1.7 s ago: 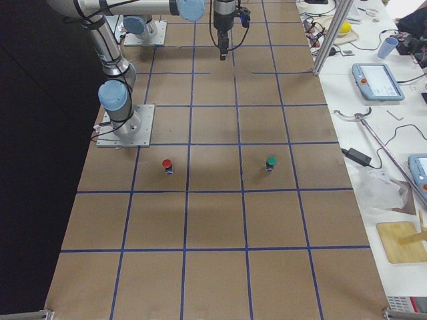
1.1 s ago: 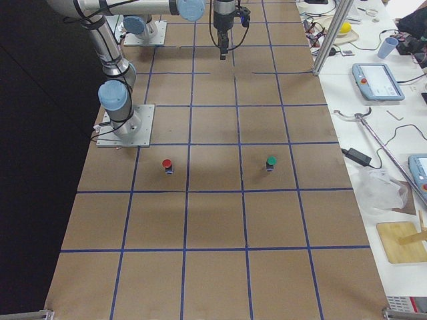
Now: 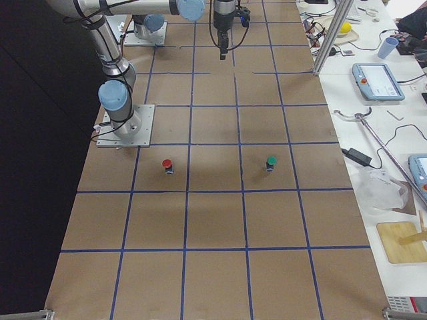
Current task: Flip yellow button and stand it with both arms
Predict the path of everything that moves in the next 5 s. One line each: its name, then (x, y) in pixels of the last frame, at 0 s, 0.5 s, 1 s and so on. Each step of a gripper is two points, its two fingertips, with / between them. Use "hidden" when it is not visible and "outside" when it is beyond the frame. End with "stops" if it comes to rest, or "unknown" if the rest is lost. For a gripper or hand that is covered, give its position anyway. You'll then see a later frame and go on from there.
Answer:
robot's left gripper: outside outside/(219, 3) (216, 3)/(219, 8) (216, 4)/(219, 9) (216, 6)/(218, 9) (218, 6)/(219, 8) (224, 12)/(226, 12) (229, 25)/(232, 23) (226, 20)/(231, 16) outside outside
robot's right gripper: (221, 47)/(223, 60) (221, 48)/(223, 60) (221, 48)/(222, 60) (221, 48)/(222, 60) (219, 50)/(221, 63) (220, 51)/(222, 63) (222, 51)/(224, 64) (228, 43)/(221, 56) (239, 20)/(223, 33) (243, 7)/(224, 15) outside/(224, 1)

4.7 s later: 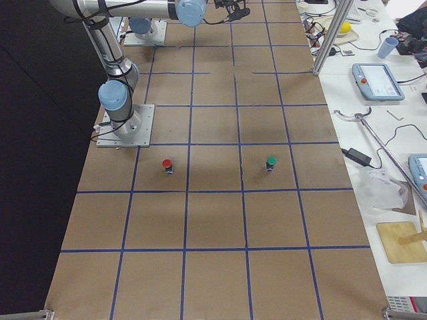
yellow push button: hidden hidden hidden hidden hidden hidden hidden (233, 21) (230, 60) (228, 98) (225, 130)
robot's left gripper: outside outside outside outside outside outside outside (222, 6)/outside (231, 8)/(243, 4) outside/(245, 2) outside
robot's right gripper: (244, 1)/(224, 8) outside outside outside outside outside outside (236, 18)/(230, 25) (228, 56)/(227, 64) (228, 94)/(230, 101) (225, 120)/(229, 127)

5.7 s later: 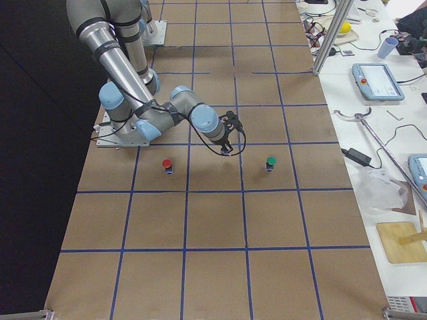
yellow push button: (225, 149) (224, 157) hidden hidden hidden (221, 160) stops
robot's right gripper: (224, 140)/(228, 147) (221, 149)/(226, 156) (220, 153)/(225, 160) (217, 150)/(226, 165) (218, 151)/(225, 169) (228, 119)/(229, 138) (232, 75)/(227, 88) (219, 53)/(213, 64) (217, 47)/(212, 59) stops

